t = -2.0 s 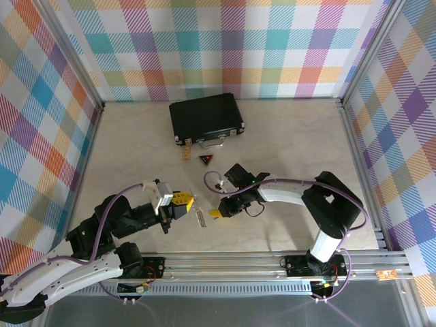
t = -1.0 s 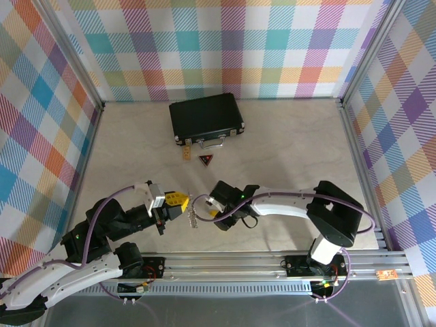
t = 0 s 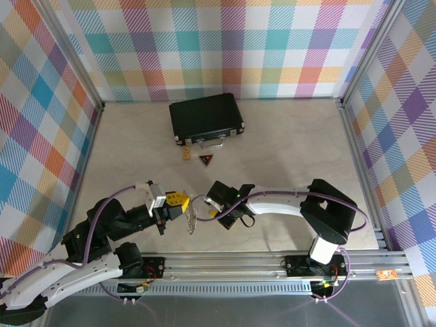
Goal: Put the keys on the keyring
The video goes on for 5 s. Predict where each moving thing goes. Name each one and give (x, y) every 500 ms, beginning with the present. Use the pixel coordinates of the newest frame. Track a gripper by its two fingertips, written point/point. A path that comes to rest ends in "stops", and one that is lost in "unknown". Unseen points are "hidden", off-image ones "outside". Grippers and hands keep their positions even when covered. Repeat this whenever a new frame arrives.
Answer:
metal keyring holder with rings: (191, 214) (196, 209) (206, 213) (210, 220) (214, 223) (215, 221) (215, 223) (214, 225) (213, 222) (212, 219) (211, 219)
key with yellow tag: (214, 216) (223, 222) (228, 210) (224, 213) (219, 216) (219, 218) (219, 218) (218, 218) stops
robot's left gripper: (189, 198)/(190, 198) (190, 198)/(190, 198) (201, 203)/(201, 204) (208, 208)/(209, 208) (210, 209)/(210, 209) (211, 211)/(211, 212) (211, 212)/(211, 213) (210, 212)/(210, 212) (210, 211)/(210, 211) stops
robot's right gripper: (224, 217)/(224, 217) (224, 218)/(224, 218) (230, 205)/(230, 205) (227, 209)/(227, 209) (222, 213)/(222, 213) (220, 215)/(220, 215) (221, 213)/(221, 213) (221, 214)/(221, 214) (221, 212)/(221, 212) stops

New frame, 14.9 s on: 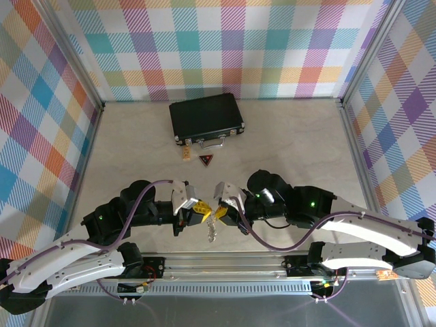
metal keyring holder with rings: (211, 223) (213, 222) (214, 220) (214, 217) (214, 214) (212, 215) (210, 220) (215, 222) stops
robot's left gripper: (211, 210)/(212, 211) (212, 208)/(212, 209) (212, 205)/(212, 205) (212, 201)/(212, 201) (212, 198)/(212, 199) (211, 200)/(211, 200) (211, 206)/(211, 206) stops
robot's right gripper: (216, 216)/(216, 216) (217, 214)/(217, 214) (217, 211)/(217, 211) (217, 208)/(217, 208) (217, 212)/(218, 209) (219, 214)/(220, 210) (227, 215)/(229, 204) (220, 214)/(222, 205) (216, 215)/(217, 208) (223, 211)/(225, 200) (218, 212)/(221, 199)

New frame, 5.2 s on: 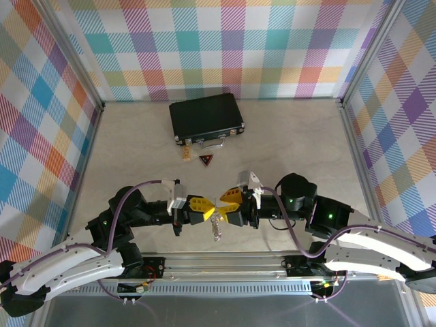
metal keyring holder with rings: (216, 221) (217, 221) (215, 217) (220, 218) (224, 218) (225, 221) (225, 221) (223, 221) (220, 220) stops
key with yellow tag: (220, 217) (220, 217) (220, 219) (228, 215) (233, 216) (232, 218) (231, 217) (228, 216) (225, 215) stops
robot's left gripper: (214, 207)/(214, 208) (215, 208)/(215, 208) (215, 207)/(215, 208) (208, 198)/(211, 211) (215, 203)/(217, 217) (222, 204)/(224, 213) (225, 211)/(225, 212) (220, 208)/(220, 208) stops
robot's right gripper: (219, 209)/(221, 200) (217, 210)/(219, 201) (218, 209)/(218, 209) (225, 209)/(225, 209) (229, 209)/(229, 209) (228, 214)/(228, 214) (228, 214)/(228, 214) (228, 218)/(230, 205) (224, 212)/(225, 200) (222, 208)/(223, 202) (222, 208)/(222, 208)

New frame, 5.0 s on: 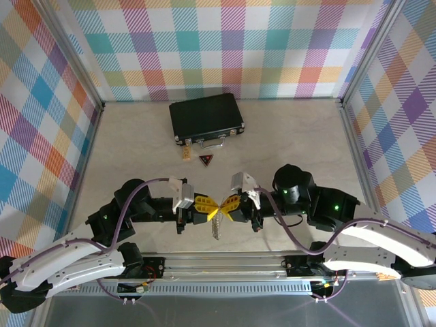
robot's left gripper: (218, 207)/(218, 210) (216, 206)/(216, 210) (216, 209)/(216, 210) (212, 204)/(212, 204) (212, 205)/(212, 205) (211, 205)/(211, 206) (211, 206)/(211, 206) (210, 206)/(210, 207) (210, 206)/(210, 207) (210, 206)/(210, 207) (209, 200)/(211, 209)
robot's right gripper: (222, 208)/(222, 208) (221, 208)/(221, 208) (223, 210)/(223, 210) (222, 216)/(223, 203) (219, 212)/(220, 206) (219, 211)/(219, 211) (217, 216)/(217, 215) (226, 217)/(228, 201) (215, 214)/(217, 199) (213, 208)/(213, 208) (214, 202)/(214, 202)

